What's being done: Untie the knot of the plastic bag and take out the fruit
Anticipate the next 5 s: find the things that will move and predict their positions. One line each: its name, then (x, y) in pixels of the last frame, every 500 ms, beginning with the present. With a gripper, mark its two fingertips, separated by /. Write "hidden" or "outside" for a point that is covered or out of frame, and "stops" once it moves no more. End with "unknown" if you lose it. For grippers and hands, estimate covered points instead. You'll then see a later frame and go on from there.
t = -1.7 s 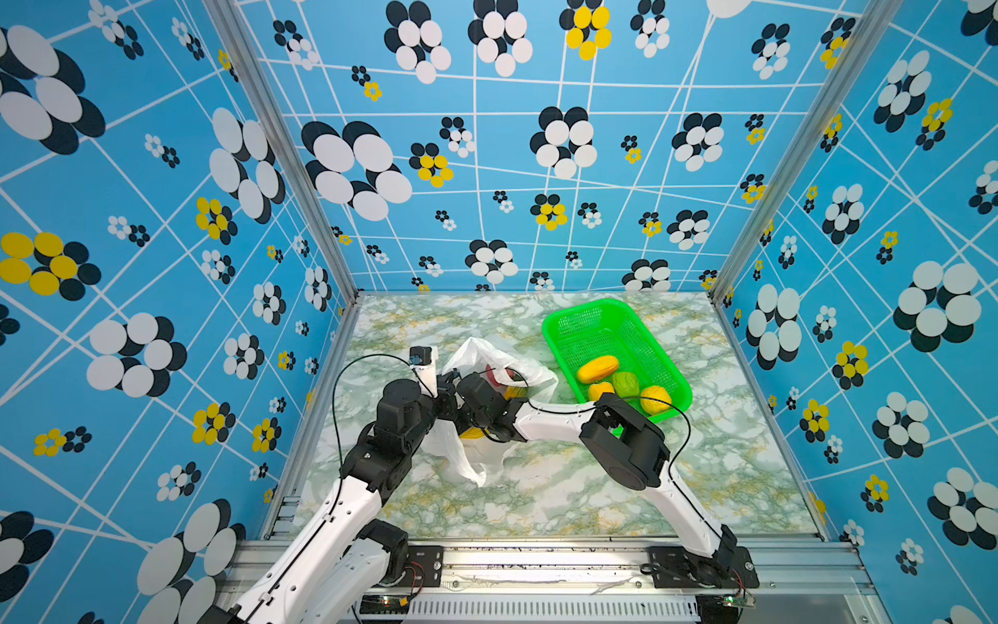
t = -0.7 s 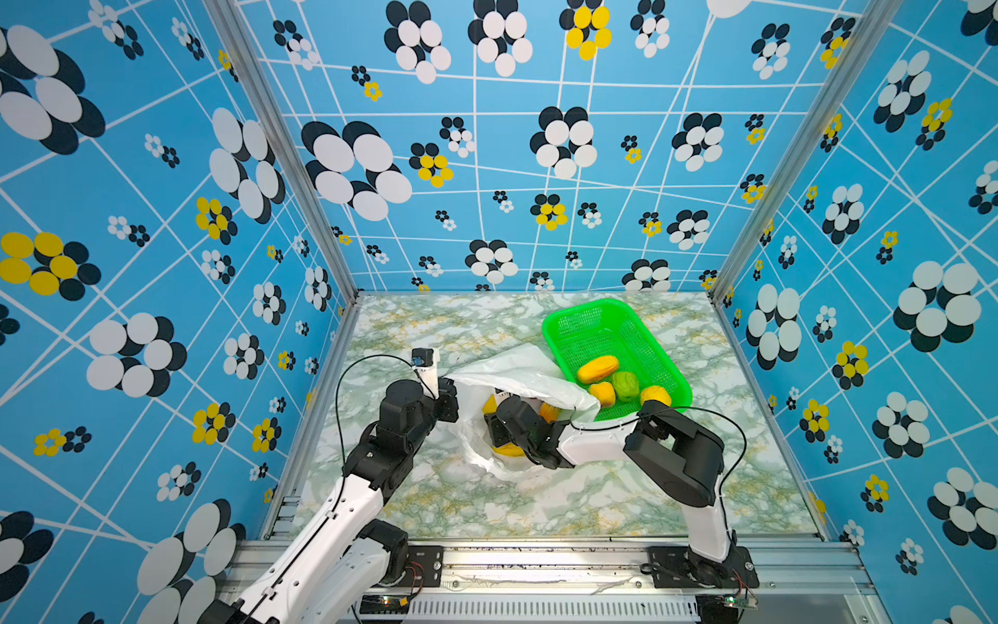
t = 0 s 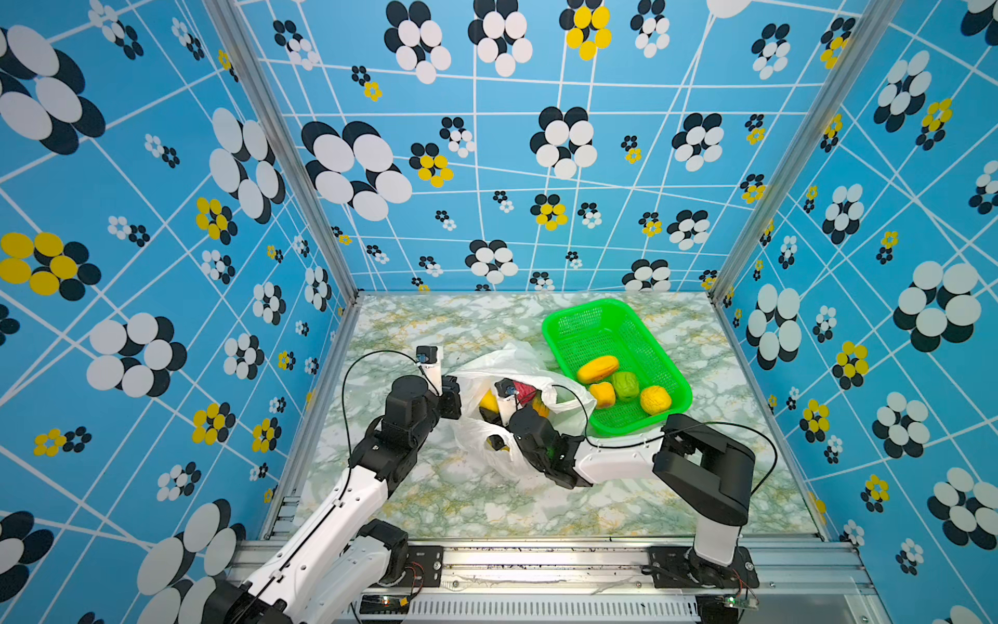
yellow mango: (493, 402) (494, 402) (496, 402) (547, 380) (597, 358) (628, 359) (646, 374) (639, 378) (633, 381) stops
green bumpy fruit: (625, 384) (625, 384) (625, 384) hidden hidden hidden (622, 384) (615, 381) (609, 378) stops
robot's right gripper: (480, 409)/(493, 403) (494, 393)/(508, 390) (488, 423)/(499, 414) (494, 396)/(504, 387) (552, 386)/(563, 378) (653, 373)/(666, 375) (638, 385)/(649, 387) (621, 377)/(643, 381) (621, 379)/(648, 384) (598, 393)/(617, 386) (524, 438)/(535, 424)

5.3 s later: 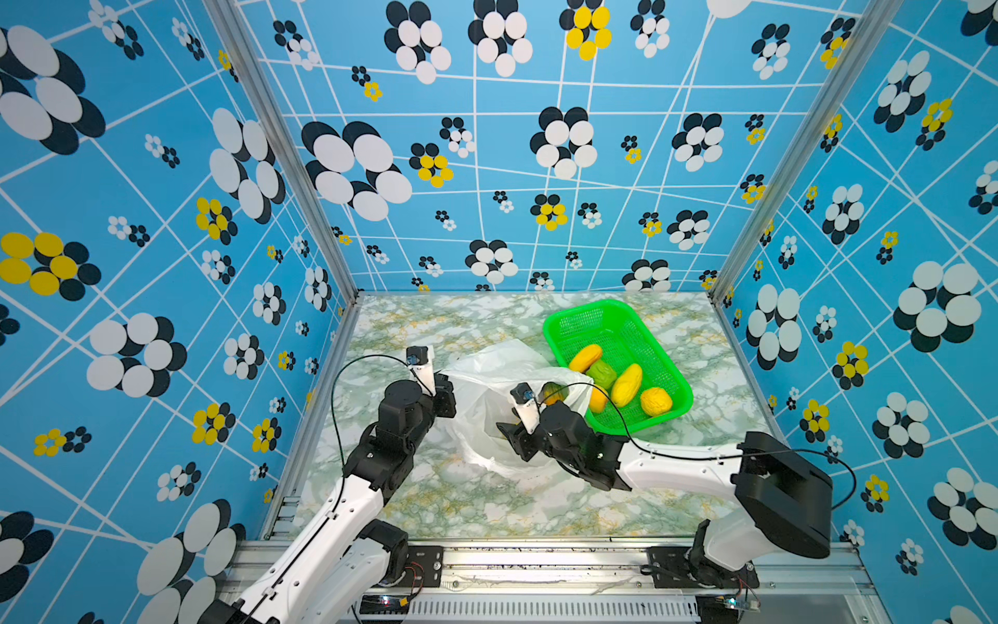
long yellow fruit: hidden hidden (526, 431) (524, 430) (522, 430) (520, 429) (519, 427) (519, 425) (522, 418) (527, 410) (527, 410)
robot's left gripper: (446, 371)/(447, 371) (446, 373)/(447, 373) (447, 373)/(448, 373) (447, 373)/(448, 373) (448, 373)/(449, 373) (460, 361)/(461, 361) (484, 352)/(485, 353) (489, 361)/(490, 361) stops
robot's right gripper: (498, 425)/(512, 412) (501, 394)/(533, 385) (512, 388)/(549, 384) (509, 384)/(545, 384) (518, 399)/(533, 398) (509, 374)/(516, 373) (506, 382)/(531, 380) (519, 367)/(541, 368) (512, 355)/(541, 358) (511, 349)/(536, 353) (519, 360)/(531, 361)

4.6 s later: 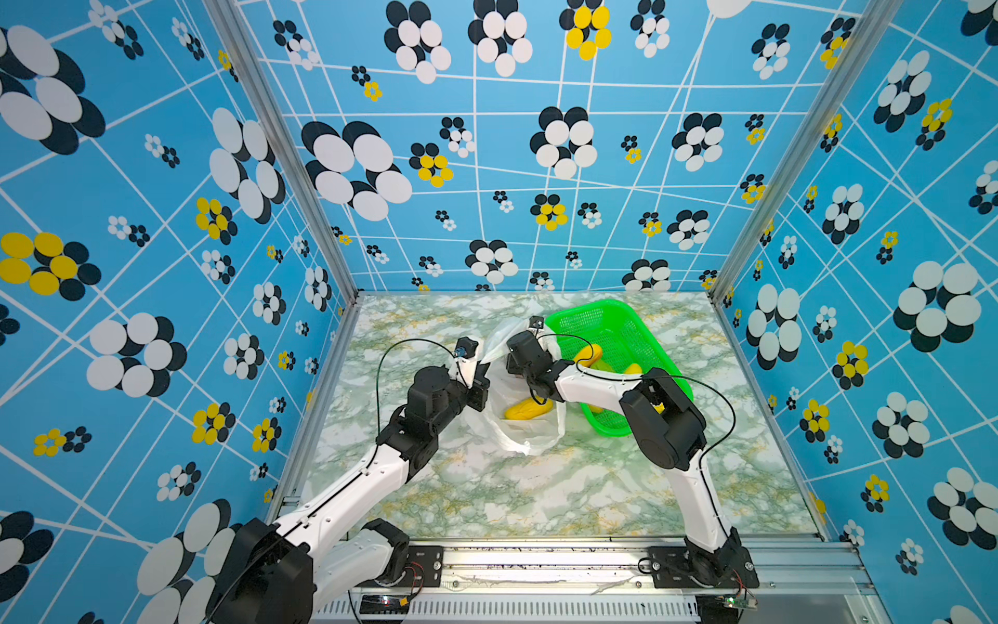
red round fruit: hidden hidden (521, 363) hidden hidden hidden hidden (528, 377) (583, 375) (619, 367) hidden
robot's left gripper: (489, 362)/(489, 362) (483, 364)/(484, 365) (479, 364)/(480, 364) (481, 360)/(482, 361) (483, 361)/(484, 361) (483, 363)/(484, 363) (483, 363)/(484, 363) (483, 363)/(484, 363) (488, 365)/(489, 365) (507, 392)/(507, 393) (502, 379)/(503, 380)
robot's right gripper: (512, 351)/(532, 353) (518, 363)/(528, 363) (512, 366)/(523, 365) (496, 390)/(523, 388) (508, 361)/(541, 363) (510, 366)/(532, 367) (506, 370)/(528, 369) (502, 395)/(524, 389) (581, 358)/(604, 359) (604, 358)/(624, 366) (596, 344)/(618, 353)

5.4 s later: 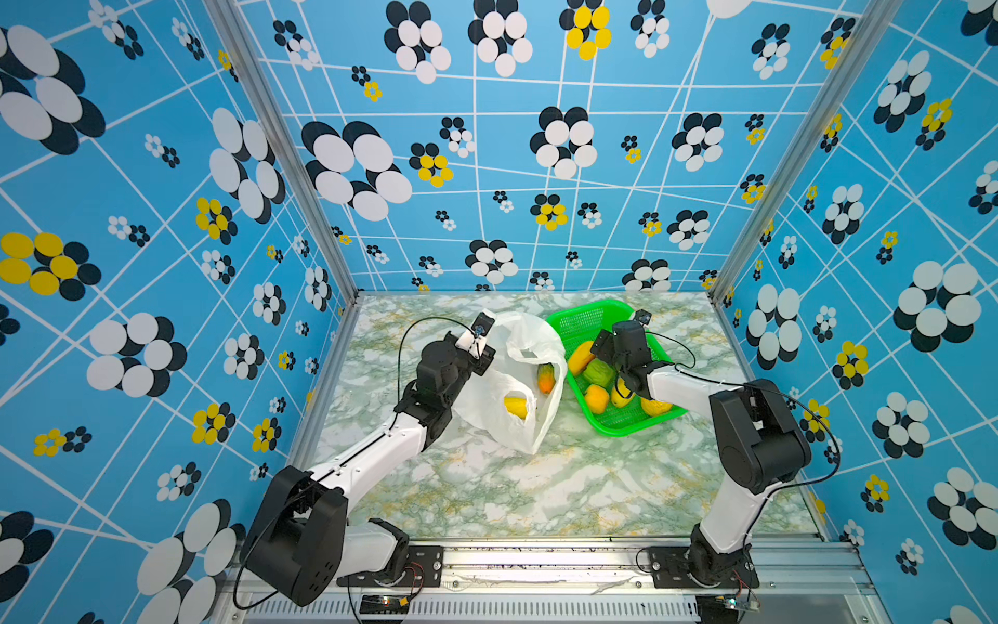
long yellow fruit: (515, 404) (509, 401) (504, 398) (496, 393) (492, 393) (494, 393) (499, 392) (550, 378) (619, 350) (629, 347) (630, 352)
robot's left gripper: (486, 324)/(487, 325) (488, 351)/(489, 352) (488, 370)/(489, 371) (483, 374)/(484, 375) (482, 373)/(483, 373) (482, 371)/(483, 372) (482, 372)/(483, 373) (478, 370)/(479, 370) stops
robot's right gripper: (599, 336)/(628, 350) (580, 347)/(602, 354) (518, 397)/(536, 390) (480, 400)/(508, 388) (482, 403)/(508, 393) (493, 406)/(504, 401) (497, 397)/(506, 392) (549, 389)/(558, 385) (627, 360)/(636, 363) (630, 353)/(639, 357) (620, 359)/(646, 370)

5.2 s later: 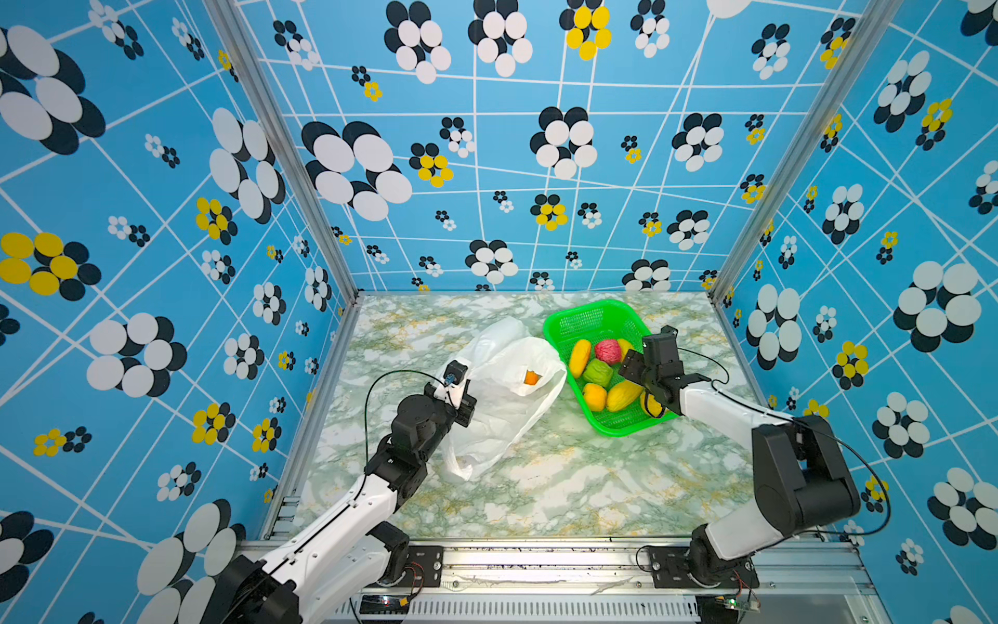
white plastic bag: (504, 396) (507, 396) (509, 396) (508, 395) (505, 395) (507, 393) (507, 393) (504, 391) (499, 389) (492, 381) (487, 366)
green and orange papaya: (532, 376) (532, 379) (532, 382) hidden hidden hidden hidden (494, 382) (496, 392) (537, 373) (589, 343)
robot's left gripper: (471, 372)/(472, 372) (474, 374)/(475, 374) (475, 375)/(476, 375) (476, 376)/(477, 376) (476, 379)/(477, 379) (476, 379)/(477, 379) (477, 379)/(478, 380) (474, 379)/(475, 380) (456, 374)/(457, 374) (456, 373)/(457, 373) (449, 343)/(450, 343)
robot's right gripper: (625, 360)/(652, 372) (576, 375)/(596, 369) (479, 409)/(493, 402) (481, 394)/(507, 388) (517, 370)/(551, 371) (510, 370)/(539, 369) (517, 378)/(533, 378) (500, 381)/(511, 378) (499, 413)/(508, 406) (548, 389)/(559, 384) (615, 350)/(625, 352)

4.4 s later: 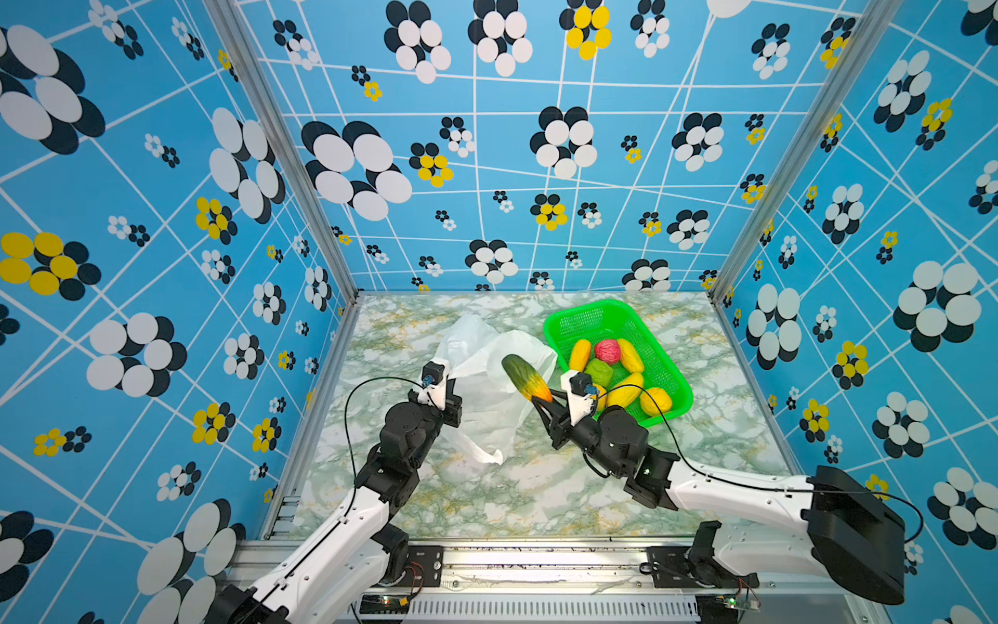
white plastic bag: (493, 384) (488, 369) (484, 361) (483, 363) (481, 362) (477, 360) (474, 357) (473, 357) (472, 353) (472, 346) (471, 342)
green plastic basket: (616, 365) (616, 365) (616, 365) (616, 365) (616, 365) (616, 365) (616, 365) (616, 365) (608, 366) (595, 367) (590, 367)
yellow mango: (625, 393) (625, 393) (625, 393) (625, 393) (626, 393) (626, 393) (627, 393) (627, 393) (616, 395) (599, 398) (592, 398)
red round fruit: (608, 351) (607, 351) (606, 351) hidden hidden hidden (597, 332) stops
long yellow fruit: (630, 356) hidden hidden hidden (628, 356) (628, 356) (628, 356) (628, 356) (623, 358) (614, 363) (611, 365)
green and orange papaya: (527, 379) (579, 349) (607, 337) (605, 348) (606, 355) (608, 360) (610, 365) (610, 365) (603, 366) (593, 368) (588, 368)
oblong orange fruit: (580, 357) (580, 357) (580, 357) (580, 357) (580, 357) (579, 357) (579, 357) (579, 357) (572, 356) (562, 354) (559, 353)
green bumpy fruit: (597, 373) (597, 373) (597, 373) (597, 373) (597, 373) (596, 375) (596, 376) (596, 376) (587, 375) (574, 374) (570, 373)
small orange fruit: (596, 398) (596, 398) (596, 398) (596, 399) (596, 400) (596, 400) (596, 401) (596, 401) (583, 400) (564, 397) (557, 395)
round yellow lemon: (656, 401) hidden (656, 401) hidden hidden hidden (656, 401) (656, 401) (643, 405) (624, 411) (616, 412)
robot's left gripper: (454, 373)/(455, 373) (450, 355)/(451, 355) (468, 346)/(469, 347) (474, 366)/(474, 367) (477, 371)/(479, 372) (437, 335)/(480, 360) (359, 351)/(411, 351) (350, 395)/(392, 380) (370, 396)/(409, 385) (394, 386)/(431, 383) (397, 376)/(435, 375)
robot's right gripper: (532, 399)/(541, 393) (616, 357)/(626, 359) (604, 348)/(614, 351) (603, 353)/(622, 358) (603, 358)/(636, 365) (626, 338)/(663, 347) (659, 314)/(703, 324) (715, 369)/(758, 390) (707, 380)/(745, 401) (662, 379)/(699, 389) (652, 372)/(689, 376)

